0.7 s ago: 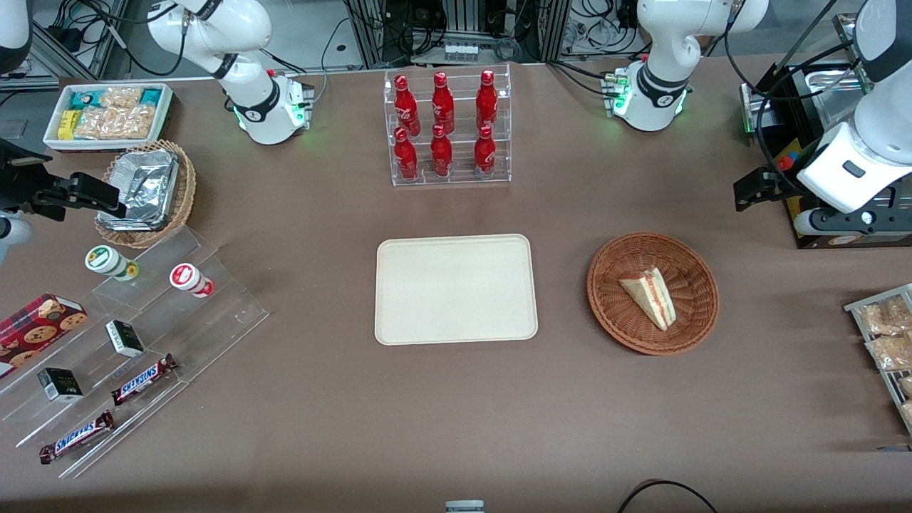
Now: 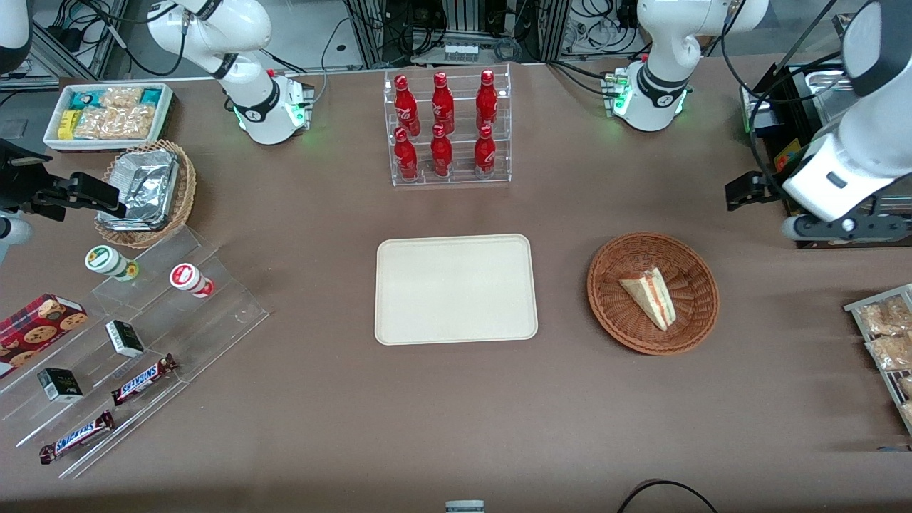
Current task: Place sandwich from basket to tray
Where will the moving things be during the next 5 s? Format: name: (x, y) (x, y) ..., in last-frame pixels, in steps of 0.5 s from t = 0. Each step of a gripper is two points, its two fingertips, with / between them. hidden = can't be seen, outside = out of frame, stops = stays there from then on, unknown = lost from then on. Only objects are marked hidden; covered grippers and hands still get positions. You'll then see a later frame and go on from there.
triangular sandwich: (650, 296) (650, 296) (650, 296) (650, 296) (650, 296) (650, 296) (650, 296) (650, 296) (605, 289) (539, 279) (479, 279)
gripper: (732, 205)/(790, 205) (694, 231)/(743, 231) (652, 251)/(695, 242) (637, 271)/(669, 250) (638, 285)/(665, 259) (639, 292)/(665, 266) (646, 290)/(660, 274) (652, 290)/(658, 284) (618, 276)/(624, 273) (534, 256)/(541, 255) (475, 260)/(481, 258)

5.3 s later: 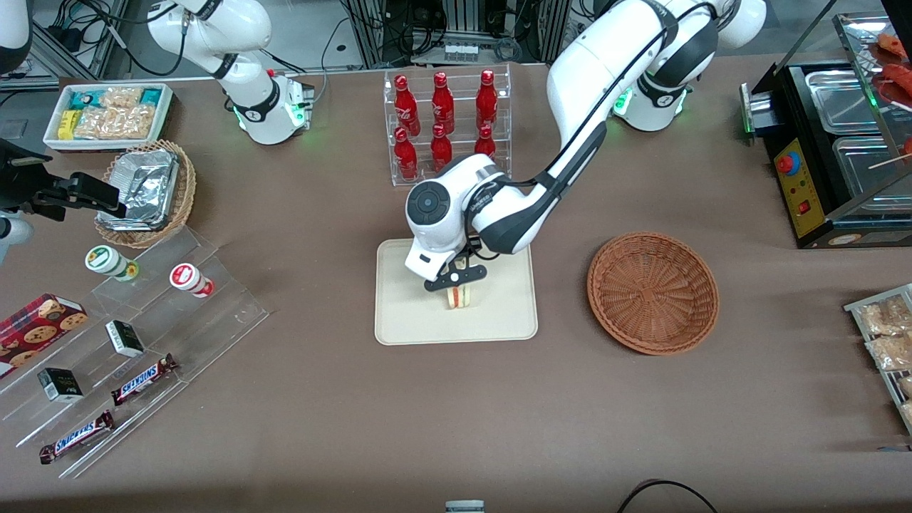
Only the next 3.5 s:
gripper: (453, 263)/(459, 262) (452, 271)/(458, 269) (449, 274)/(465, 269) (434, 283)/(472, 270) (485, 292)/(527, 280) (558, 306)/(602, 294) (610, 278)/(658, 273) (695, 228)/(748, 232)

